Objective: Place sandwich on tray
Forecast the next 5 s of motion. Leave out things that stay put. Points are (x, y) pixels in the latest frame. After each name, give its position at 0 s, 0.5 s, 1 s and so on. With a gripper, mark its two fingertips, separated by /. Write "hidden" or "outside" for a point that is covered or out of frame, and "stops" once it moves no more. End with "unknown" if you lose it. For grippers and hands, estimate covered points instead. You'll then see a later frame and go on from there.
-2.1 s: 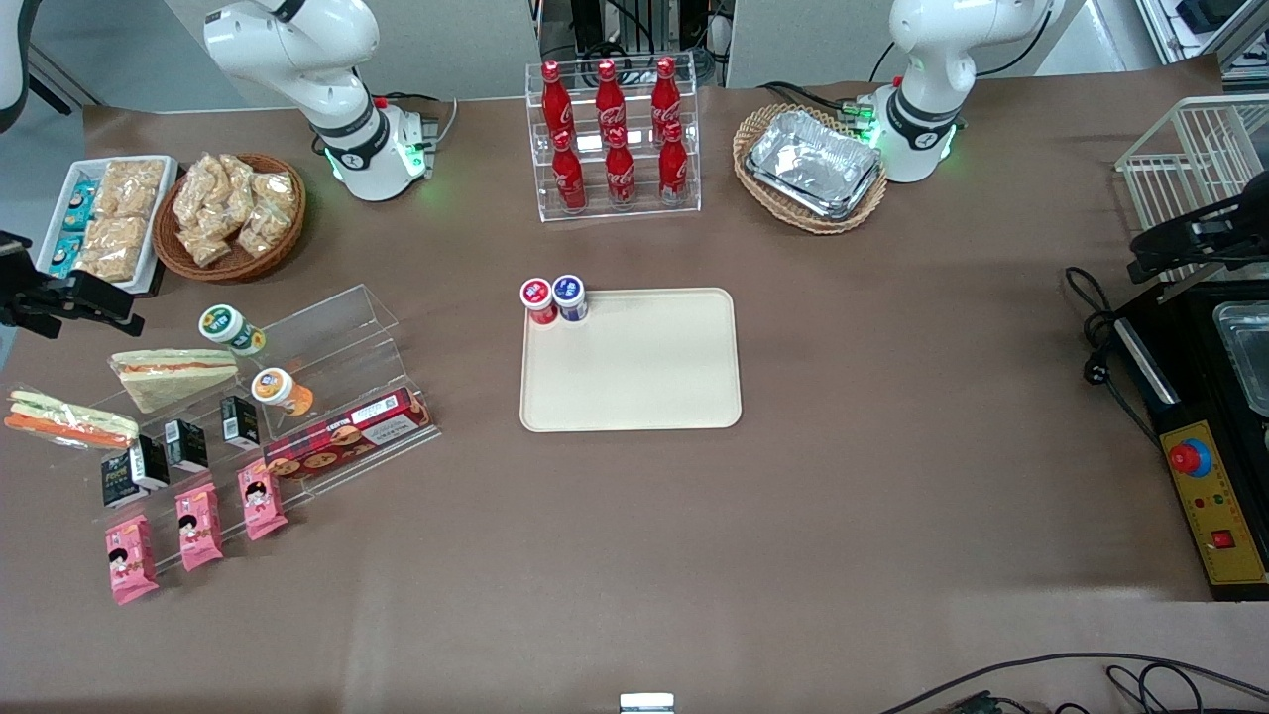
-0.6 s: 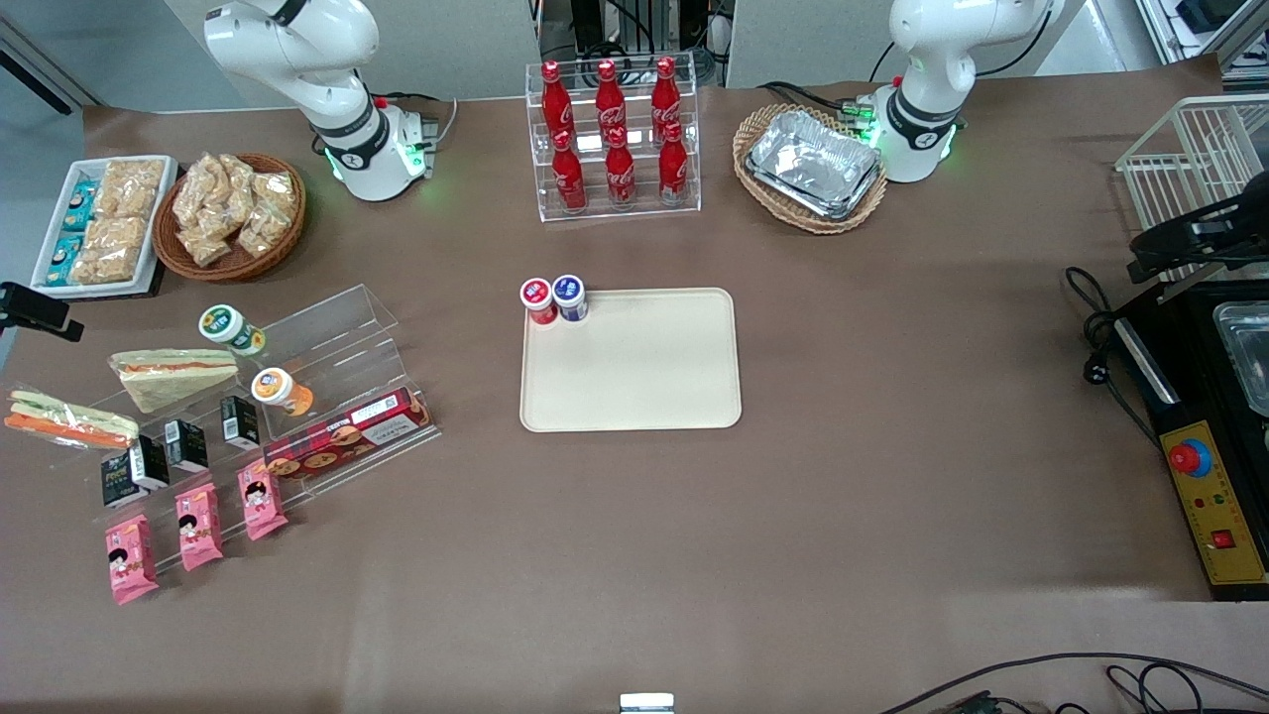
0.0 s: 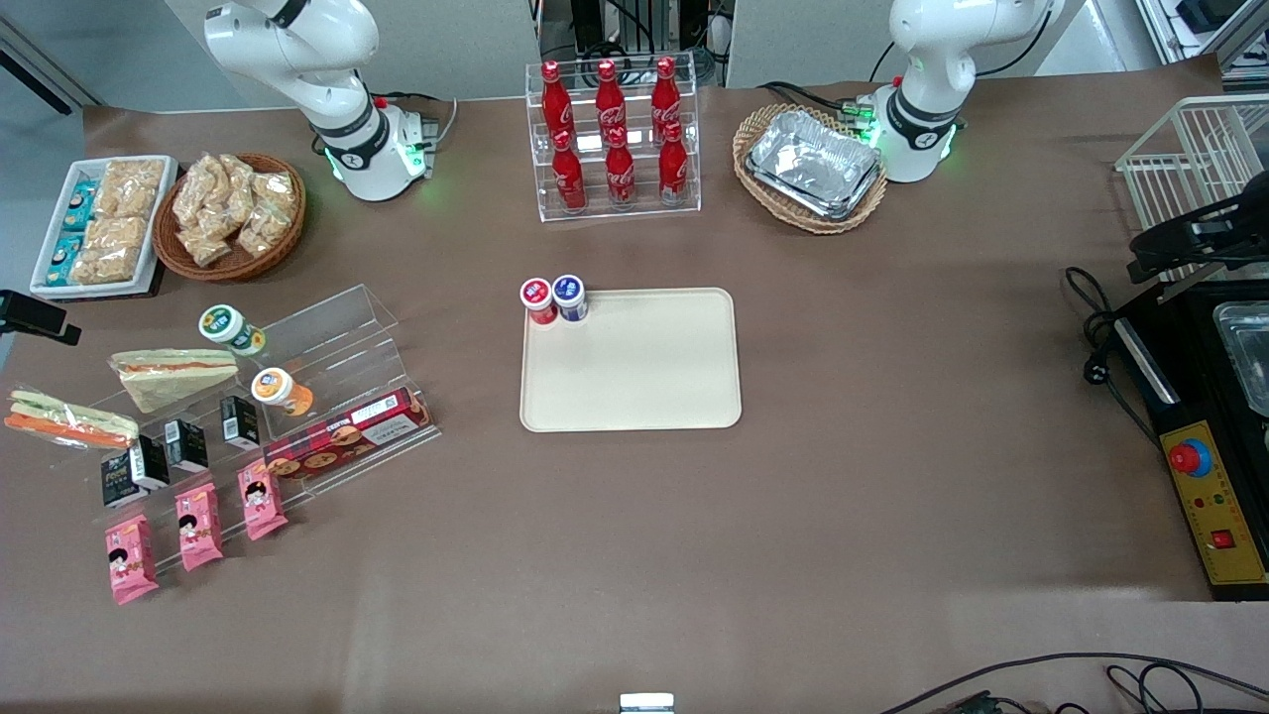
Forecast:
gripper: (7, 336)/(78, 338) (5, 334)/(75, 339) (14, 321)/(76, 339) (16, 309)/(61, 349) (4, 308)/(30, 362) outside (8, 363)/(9, 425) (22, 380)/(25, 440) (33, 382)/(36, 441) (40, 380)/(43, 438) (45, 385)/(48, 441)

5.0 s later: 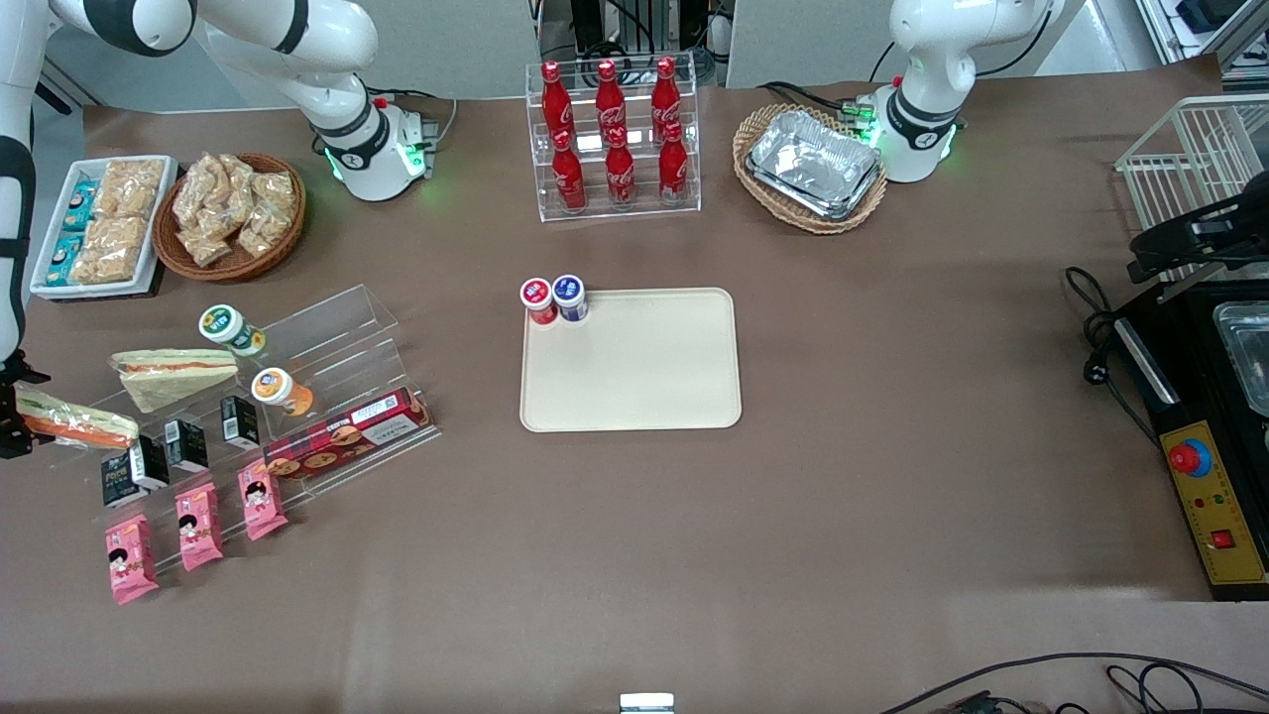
wrapped sandwich with orange filling: (71, 420) (71, 420) (69, 425) (42, 421) (77, 417) (154, 415) (231, 412) (373, 379) (457, 386) (518, 391) (578, 394)
gripper: (44, 384)/(47, 440) (57, 397)/(58, 452) (57, 413)/(60, 446) (15, 417)/(21, 444) outside (82, 421)/(100, 440) (197, 425)/(223, 431) (347, 387)/(371, 399) (432, 393)/(453, 409) (503, 396)/(521, 415) (559, 391)/(574, 410)

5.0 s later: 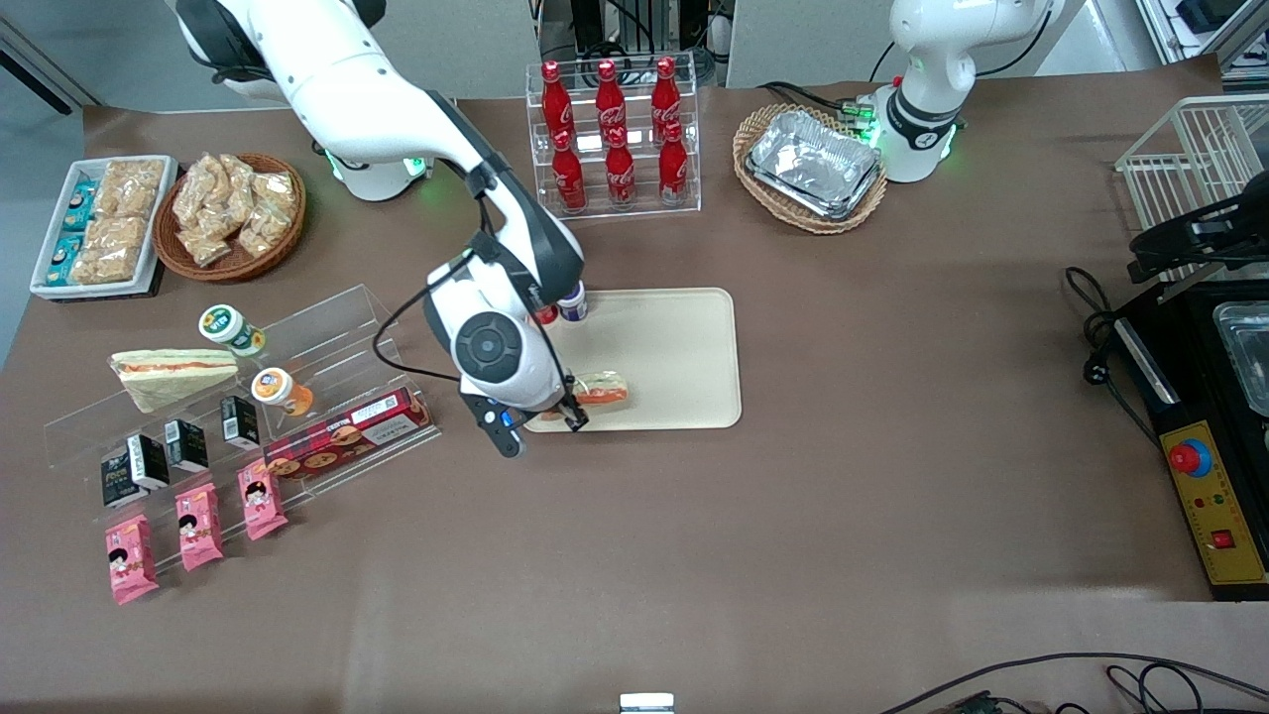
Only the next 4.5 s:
wrapped sandwich with orange filling: (583, 395) (597, 395) (608, 402) (607, 406) (606, 410) stops
gripper: (561, 390)/(576, 409) (577, 384)/(590, 404) (592, 389)/(603, 410) (610, 377)/(623, 400) (589, 385)/(614, 429) (571, 405)/(602, 448) (554, 404)/(589, 444) (425, 434)/(472, 469) (286, 456)/(342, 477) (139, 427)/(200, 442)

